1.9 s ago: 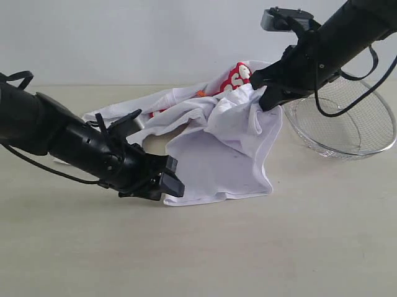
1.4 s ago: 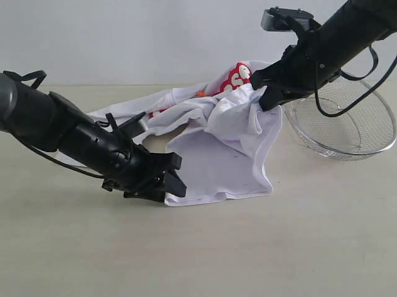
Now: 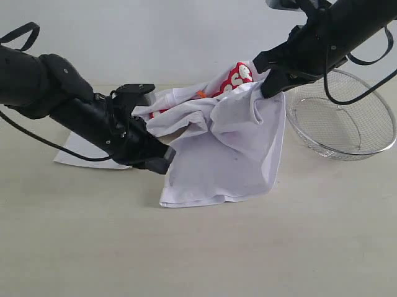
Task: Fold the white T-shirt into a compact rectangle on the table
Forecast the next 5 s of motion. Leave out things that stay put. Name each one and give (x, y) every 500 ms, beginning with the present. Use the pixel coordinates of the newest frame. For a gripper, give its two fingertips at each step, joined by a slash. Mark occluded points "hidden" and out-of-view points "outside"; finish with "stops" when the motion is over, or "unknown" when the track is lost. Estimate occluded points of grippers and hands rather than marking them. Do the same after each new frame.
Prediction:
white T-shirt: (198, 137) (199, 137) (200, 138) (198, 140) (190, 148) (190, 162) (191, 178) (195, 189) (197, 191) stops
robot's left gripper: (164, 167)/(169, 168) (160, 185)/(183, 188) (181, 198)/(190, 198) (168, 198)/(170, 198) (132, 205)/(134, 206) (87, 218)/(90, 219) (62, 237)/(65, 238) (25, 249)/(28, 250) (58, 247)/(60, 248) (114, 207)/(116, 208) (130, 233)/(132, 234)
robot's right gripper: (299, 80)/(299, 80) (299, 80)/(299, 80) (299, 80)/(299, 80) (299, 80)/(299, 80) (298, 94)/(298, 94) (308, 127)/(308, 127) (327, 204)/(327, 204) (338, 223)/(338, 223) (330, 238)/(371, 238) (290, 184)/(290, 184) (251, 200)/(251, 200)

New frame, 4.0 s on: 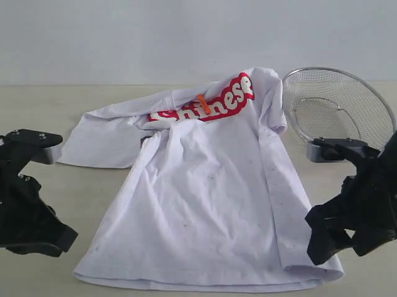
robot's left gripper: (58, 247)/(60, 248) (114, 207)/(116, 208) (130, 233)/(132, 234) (117, 249)/(119, 250) (100, 269)/(102, 270) (77, 254)/(80, 254) (66, 138)/(69, 138) (107, 133)/(109, 133) (107, 142)/(109, 143) (81, 129)/(83, 129) (90, 101)/(92, 101)
robot's right gripper: (330, 238)/(371, 238) (290, 184)/(290, 184) (251, 200)/(251, 200) (240, 178)/(240, 178) (240, 180)/(240, 180) (241, 185)/(241, 185) (241, 186)/(241, 186) (241, 185)/(241, 185) (242, 185)/(242, 185) (242, 185)/(242, 185) (244, 180)/(244, 180)

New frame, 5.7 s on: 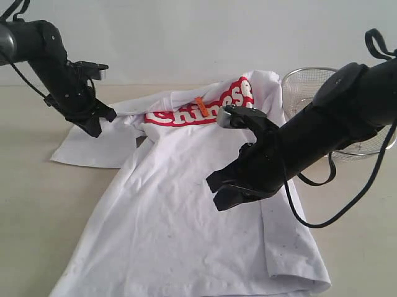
white T-shirt: (192, 196) (188, 194) (184, 192) (181, 192) (181, 192) (180, 192) (180, 192) (176, 192) (172, 191) stops
robot's left gripper: (102, 134)/(103, 134) (104, 140)/(106, 140) (83, 134)/(85, 134) (60, 116)/(62, 117) (100, 121)/(102, 121) (96, 136)/(98, 136) (90, 141)/(92, 142) (69, 139)/(71, 139) (77, 119)/(79, 119) (112, 108)/(113, 108) (112, 229)/(114, 229)
robot's right gripper: (244, 180)/(244, 180) (244, 180)/(244, 180) (243, 181)/(243, 181) (241, 186)/(241, 186) (241, 186)/(241, 186) (241, 185)/(241, 185) (240, 185)/(240, 185) (240, 184)/(240, 184) (240, 184)/(240, 184) (254, 178)/(254, 178) (266, 166)/(266, 166)

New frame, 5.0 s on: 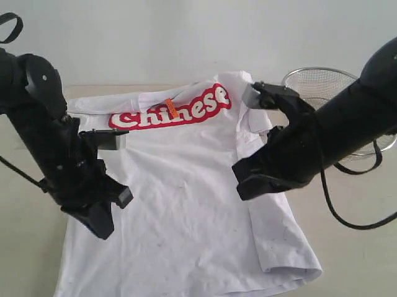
white T-shirt: (172, 191) (172, 191) (172, 191) (168, 195) (156, 203) (148, 208) stops
robot's left gripper: (112, 229)/(114, 229) outside (103, 295)/(105, 296) outside outside outside outside outside outside outside outside
robot's right gripper: (266, 166)/(266, 166) (266, 184)/(266, 184) (264, 185)/(264, 185) (264, 185)/(264, 185) (262, 190)/(262, 190) (229, 217)/(229, 217) (225, 241)/(230, 239) (238, 239)/(263, 233) (244, 251)/(262, 247) (253, 247)/(253, 247) (257, 235)/(257, 235)

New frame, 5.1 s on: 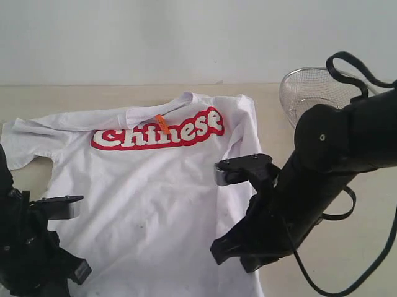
robot's right gripper: (264, 237)/(264, 237) (302, 235)/(302, 235) (227, 217)/(227, 217) (275, 226)/(275, 226) (330, 213)/(330, 213) (252, 225)/(252, 225) (278, 264)/(278, 264) (327, 266)/(327, 266) (248, 234)/(248, 234) (249, 253)/(249, 253) (304, 282)/(304, 282)

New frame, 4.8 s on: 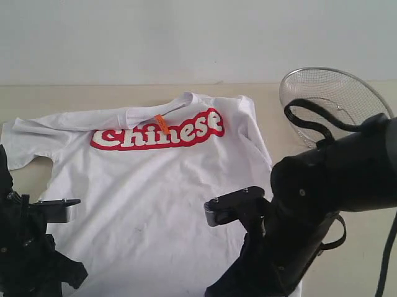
robot's left gripper: outside outside outside outside outside outside outside (75, 214)/(77, 215) (88, 124)/(96, 129) (117, 104)/(129, 119) (118, 116)/(126, 130)
robot's right gripper: (267, 274)/(267, 274) (356, 292)/(356, 292) (281, 239)/(281, 239) (321, 275)/(321, 275) (324, 261)/(324, 261) outside outside (265, 171)/(265, 171) (253, 164)/(253, 164) (260, 183)/(260, 183) (259, 182)/(259, 182)

